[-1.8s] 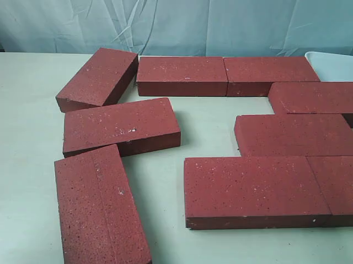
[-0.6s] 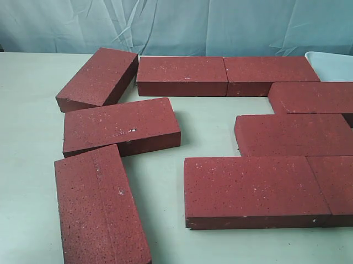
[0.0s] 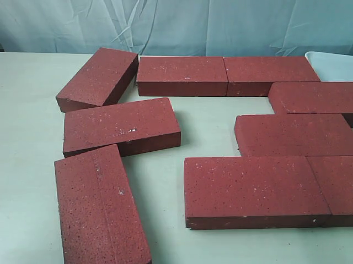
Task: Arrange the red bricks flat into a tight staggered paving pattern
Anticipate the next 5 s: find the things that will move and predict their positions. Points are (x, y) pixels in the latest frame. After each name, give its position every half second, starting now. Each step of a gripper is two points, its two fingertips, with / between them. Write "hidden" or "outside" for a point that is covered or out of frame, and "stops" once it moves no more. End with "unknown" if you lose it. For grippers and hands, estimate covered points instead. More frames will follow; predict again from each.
red brick with white chips: (121, 127) (121, 127) (121, 127) (121, 127) (121, 127) (121, 127) (121, 127) (121, 127) (121, 127) (143, 120) (163, 114)
red brick: (98, 80) (98, 80) (98, 80) (98, 80) (98, 80) (98, 80) (98, 80) (98, 80) (98, 80) (102, 79) (108, 75)
robot's right gripper: outside outside outside outside (214, 48)/(214, 48) (136, 81)/(136, 81) (109, 99)/(109, 99) (97, 111)/(122, 106) (102, 122)/(126, 117) (128, 113)/(151, 110) (146, 106)/(169, 104)

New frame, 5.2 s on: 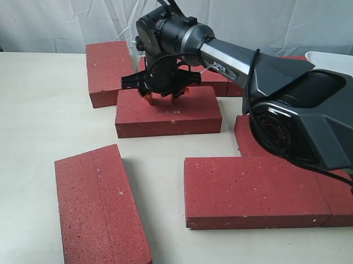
red brick with white chips: (168, 112) (177, 107) (179, 108) (180, 108) (180, 108) (180, 108) (178, 106) (178, 106) (178, 106) (178, 106) (183, 106)
robot's right gripper: (152, 104)/(174, 102) (162, 100)/(184, 96) (163, 98)/(192, 93) (152, 97)/(158, 96) (171, 111)/(171, 111) (185, 130)/(186, 130) (179, 127)/(179, 127) (175, 108)/(175, 108) (106, 72)/(106, 72) (99, 91)/(99, 91) (125, 101)/(125, 101)

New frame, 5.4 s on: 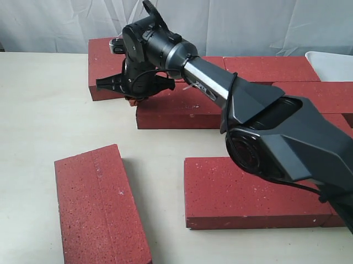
red brick with white chips: (188, 106) (196, 105) (202, 105) (204, 105) (205, 106) (206, 106) (209, 106) (210, 106) (211, 106) (213, 106) (215, 106)
robot's right gripper: (133, 104)/(134, 104) (144, 102)/(144, 102) (150, 96)/(150, 96) (139, 99)/(139, 99) (144, 103)/(144, 103) (150, 103)/(150, 103) (154, 102)/(154, 102) (139, 107)/(139, 107) (135, 108)/(135, 108) (158, 107)/(158, 107) (158, 105)/(158, 105)

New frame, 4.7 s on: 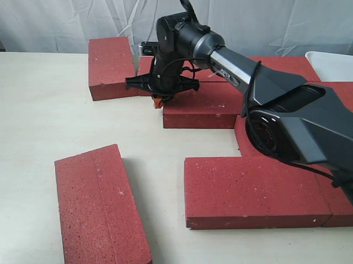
robot's left gripper: outside outside outside outside outside outside outside outside outside (80, 66)/(80, 66) (128, 89)/(128, 89)
robot's right gripper: (159, 106)/(159, 106) (150, 104)/(150, 104) (143, 99)/(143, 99) (135, 105)/(135, 105) (195, 111)/(195, 111) (276, 93)/(276, 93) (266, 89)/(266, 89) (266, 89)/(266, 89) (266, 89)/(266, 89) (273, 84)/(273, 84) (270, 91)/(270, 91)

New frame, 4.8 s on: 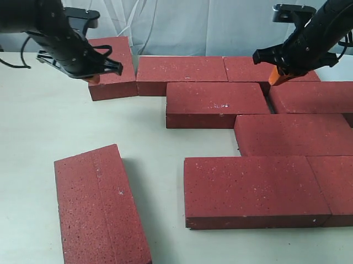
red brick with white chips: (217, 106) (217, 106) (217, 106) (220, 106) (227, 106) (232, 106) stops
robot's left gripper: (103, 82)/(103, 82) (150, 96)/(150, 96) (158, 93)/(158, 93) (175, 107)/(175, 107) (183, 107)/(183, 107) (178, 110)/(178, 110) (135, 101)/(135, 101) (110, 104)/(110, 105) (81, 129)/(81, 129) (70, 154)/(71, 154) (67, 140)/(68, 140)
robot's right gripper: (272, 84)/(272, 84) (270, 92)/(270, 92) (270, 91)/(270, 91) (270, 90)/(270, 90) (270, 90)/(270, 90) (270, 90)/(270, 90) (273, 95)/(273, 95) (279, 117)/(279, 117) (272, 126)/(272, 126) (196, 187)/(196, 187) outside

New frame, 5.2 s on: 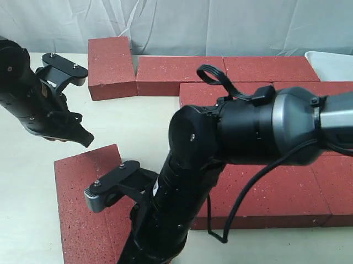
speckled red brick: (100, 212) (94, 203) (78, 177) (77, 174) (78, 172) (85, 156) (85, 156) (100, 154) (117, 149) (128, 145) (130, 144)
robot's left gripper: (68, 136)/(68, 136) (67, 139)/(67, 139) (44, 135)/(44, 135) (23, 119)/(23, 119) (14, 123)/(14, 123) (3, 127)/(3, 127) (15, 152)/(15, 152) (47, 159)/(47, 159) (68, 154)/(69, 154) (79, 142)/(79, 142) (85, 147)/(85, 147)
robot's right gripper: outside outside (138, 181)/(138, 181) (112, 194)/(112, 194) (100, 219)/(100, 219) (135, 179)/(135, 179) (110, 126)/(110, 126) (120, 152)/(120, 152) (142, 144)/(142, 144) (148, 145)/(148, 145) (151, 145)/(151, 145)

